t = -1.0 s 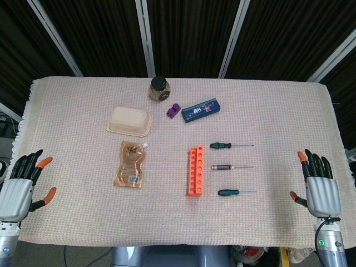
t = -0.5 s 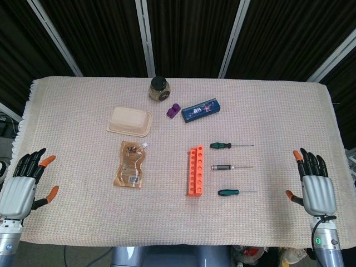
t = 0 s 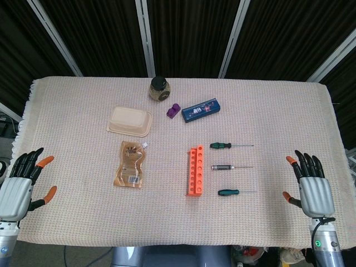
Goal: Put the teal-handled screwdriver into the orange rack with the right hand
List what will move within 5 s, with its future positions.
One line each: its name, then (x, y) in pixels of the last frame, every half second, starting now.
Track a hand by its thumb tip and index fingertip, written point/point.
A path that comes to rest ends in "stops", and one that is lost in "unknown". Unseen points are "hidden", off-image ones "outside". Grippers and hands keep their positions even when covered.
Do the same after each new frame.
teal-handled screwdriver: (235, 192) (235, 192) (235, 192) (235, 192) (235, 192) (235, 192) (234, 192) (235, 184) (224, 178) (214, 169) (200, 161)
left robot hand: (55, 187)/(53, 157) (55, 185)/(53, 156) (55, 181)/(54, 154) (55, 179)/(54, 152) (56, 179)/(56, 152) (56, 178)/(56, 151) (56, 177)/(55, 151) (57, 178)/(57, 151) (60, 182)/(62, 156) (63, 185)/(65, 159) (62, 184)/(64, 158)
right robot hand: (284, 192)/(287, 157) (258, 192)/(253, 172) (237, 195)/(231, 178) (228, 197)/(221, 183) (229, 196)/(224, 185) (228, 197)/(224, 188) (225, 196)/(222, 187) (227, 189)/(225, 179) (224, 182)/(221, 172) (217, 172)/(214, 160) (203, 164)/(199, 154)

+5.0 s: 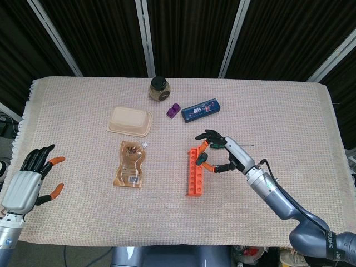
left robot hand: (62, 184)/(64, 158) (61, 184)/(62, 158) (62, 183)/(63, 158) (63, 183)/(64, 157) (63, 183)/(64, 157) (62, 184)/(64, 158) (62, 185)/(63, 159) (61, 185)/(62, 159) (60, 184)/(61, 159) (59, 184)/(60, 159) (56, 185)/(56, 159)
right robot hand: (203, 164)/(199, 154) (203, 161)/(199, 151) (206, 161)/(202, 150) (208, 162)/(204, 151) (207, 163)/(204, 153) (205, 167)/(202, 156) (201, 170)/(199, 159) (200, 170)/(197, 160) (200, 170)/(195, 157) (209, 168)/(202, 150) (246, 157)/(243, 135)

